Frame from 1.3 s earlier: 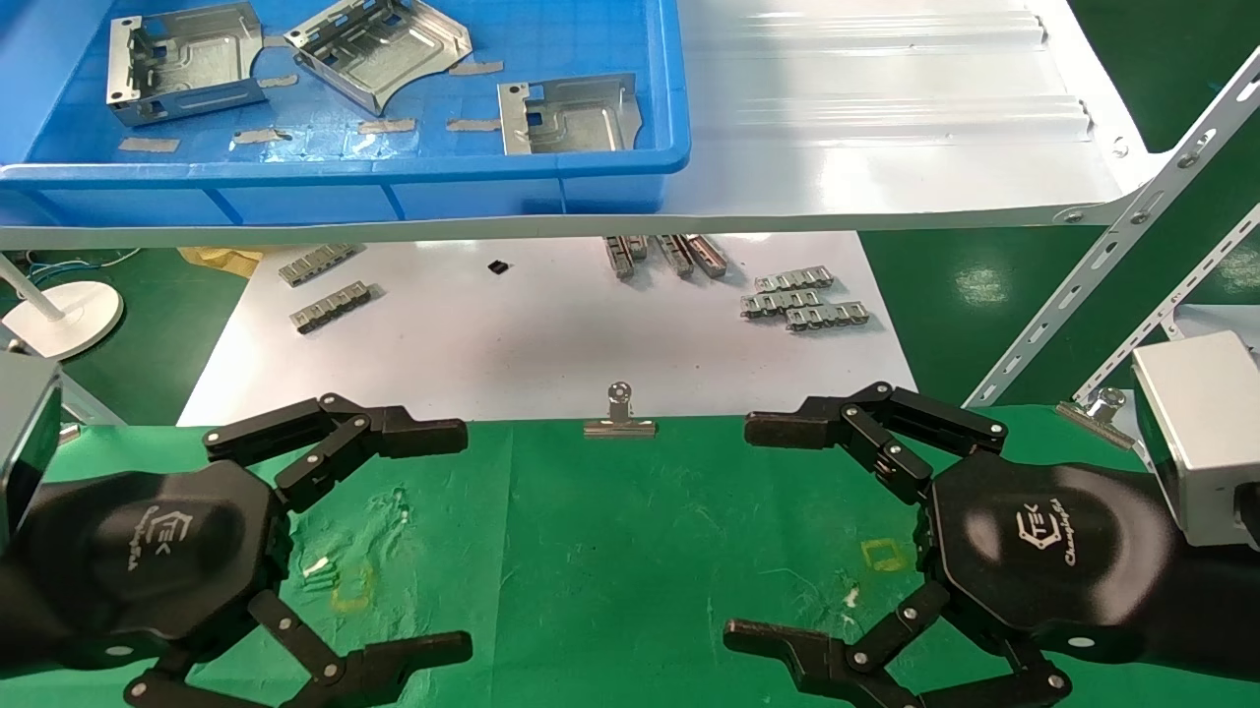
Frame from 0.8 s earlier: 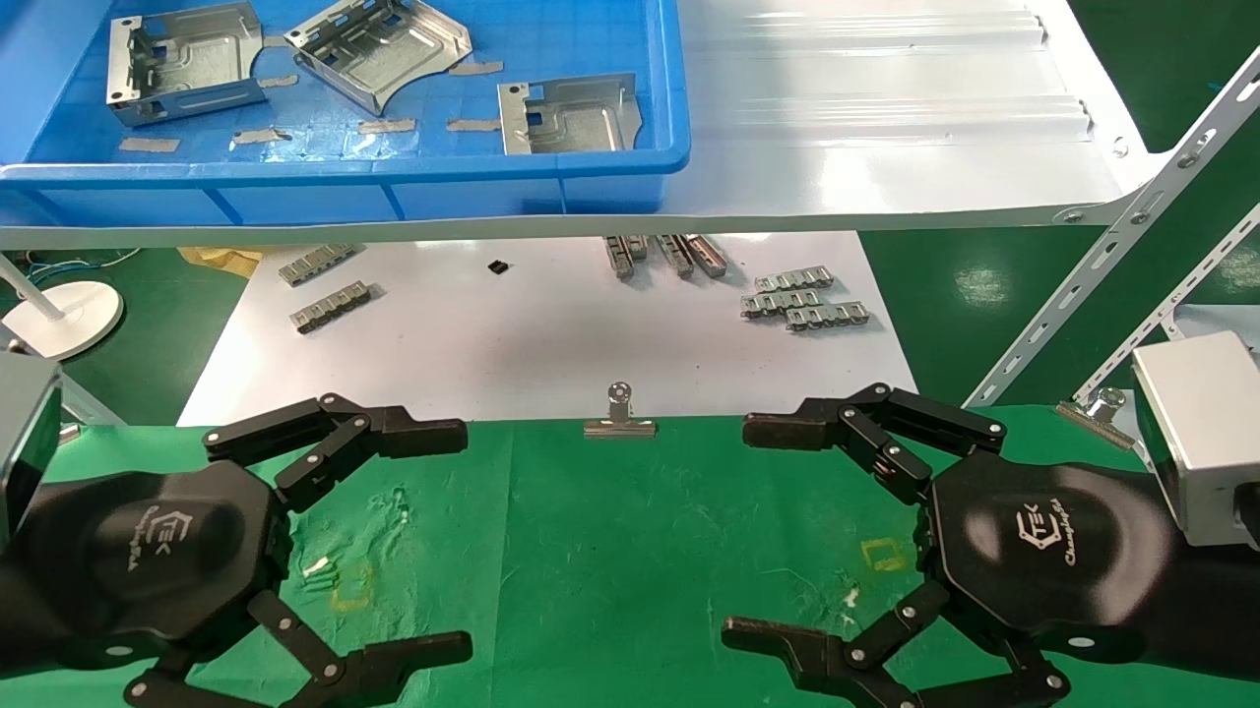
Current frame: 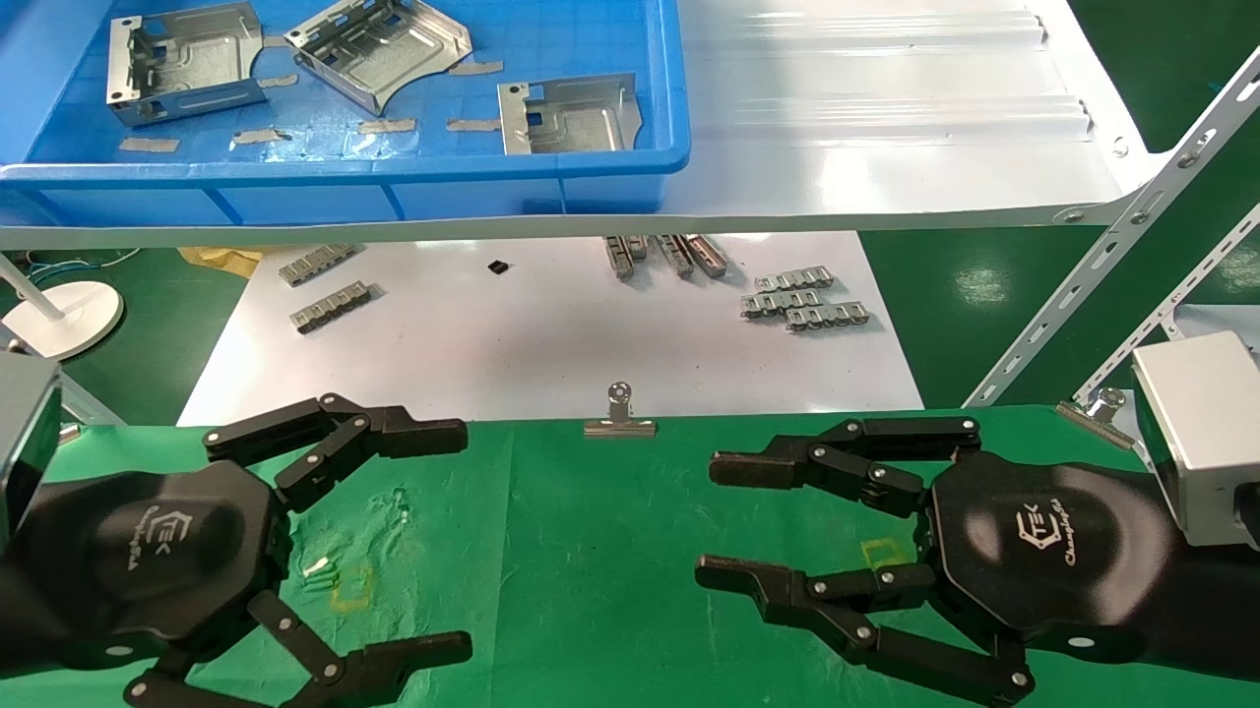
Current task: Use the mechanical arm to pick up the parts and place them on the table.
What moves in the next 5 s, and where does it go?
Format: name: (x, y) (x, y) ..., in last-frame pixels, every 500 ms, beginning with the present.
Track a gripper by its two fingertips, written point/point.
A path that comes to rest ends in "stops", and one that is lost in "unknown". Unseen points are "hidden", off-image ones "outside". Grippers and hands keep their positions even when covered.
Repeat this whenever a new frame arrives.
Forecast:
stamped metal bracket: (380, 49) (380, 49) (380, 49) (380, 49) (380, 49) (380, 49) (385, 44) (397, 10) (436, 66) (377, 336) (344, 488)
robot's left gripper: (465, 620)/(460, 446) (465, 621)/(461, 446) (471, 321)/(437, 191) outside (375, 5)/outside (372, 8)/outside outside outside outside (364, 229)/(361, 210) (333, 488)/(335, 473)
robot's right gripper: (711, 586)/(717, 468) (702, 542)/(705, 504) (702, 528)/(703, 517) (702, 528)/(702, 517) (702, 528)/(702, 517) (702, 528)/(702, 517) (702, 528)/(702, 517) (702, 530)/(703, 516) (704, 553)/(707, 494) (718, 602)/(724, 457) (735, 635)/(741, 436)

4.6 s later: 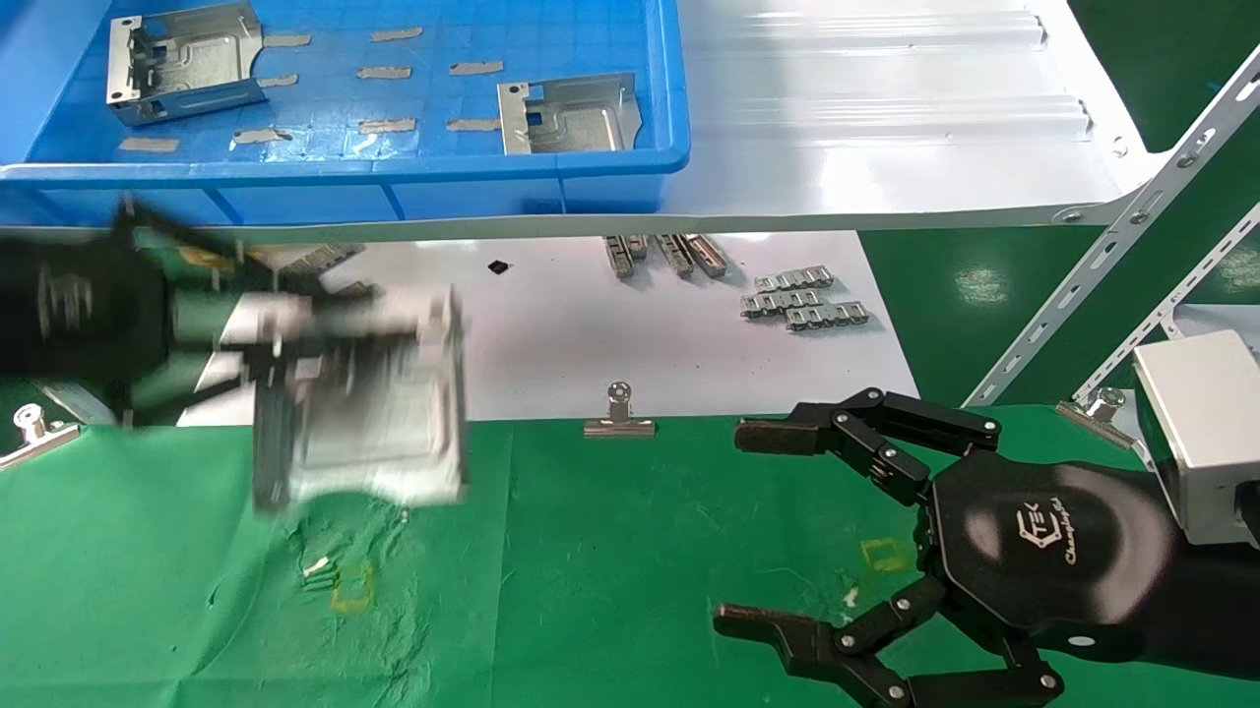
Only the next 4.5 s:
stamped metal bracket: (360, 399) (339, 510) (330, 576) (339, 574) stops
robot's left gripper: (360, 313)/(359, 295) (333, 502)/(336, 488) (349, 510)/(352, 496) (353, 496)/(355, 469) (355, 449)/(344, 388) (370, 465)/(353, 376) (411, 479)/(392, 375) (440, 502)/(423, 384) (458, 557)/(447, 412) (466, 635)/(462, 454)
robot's right gripper: (722, 611)/(728, 451) (737, 637)/(742, 435) stops

